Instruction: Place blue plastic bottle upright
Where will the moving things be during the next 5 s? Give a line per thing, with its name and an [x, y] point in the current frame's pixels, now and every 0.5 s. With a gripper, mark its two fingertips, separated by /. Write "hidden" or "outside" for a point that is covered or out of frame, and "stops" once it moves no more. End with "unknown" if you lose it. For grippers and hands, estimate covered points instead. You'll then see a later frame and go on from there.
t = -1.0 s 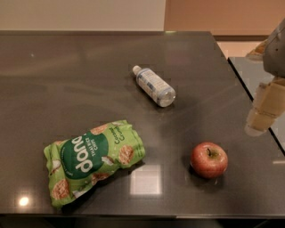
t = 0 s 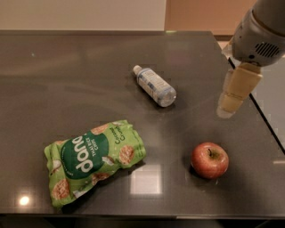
clear plastic bottle with blue label: [155, 86] [155, 86] [155, 86] [155, 86] [155, 86] [155, 86] [155, 86] [155, 86] [155, 86] [159, 84] [159, 78]
robot gripper: [224, 115]/[224, 51] [200, 104]/[210, 52] [175, 94]/[195, 52] [154, 86]/[184, 53] [138, 85]/[178, 55] [133, 85]/[177, 60] [131, 85]/[176, 63] [131, 86]/[173, 66] [134, 88]/[170, 72] [144, 84]/[164, 76] [144, 77]/[162, 69]

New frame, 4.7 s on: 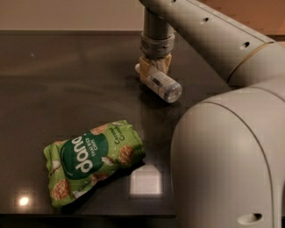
clear plastic bottle with blue label: [160, 83] [158, 75] [155, 66] [153, 57] [156, 53] [164, 56] [168, 60] [169, 64] [171, 69] [171, 72] [172, 73]
robot gripper: [144, 82]/[164, 75] [143, 74]/[162, 66] [142, 65]/[156, 57] [141, 57]/[150, 48] [145, 54]/[151, 44] [156, 58]/[161, 47] [161, 62]/[166, 51] [164, 67]/[169, 55] [166, 71]/[173, 60] [166, 75]/[173, 63] [167, 77]/[174, 65]

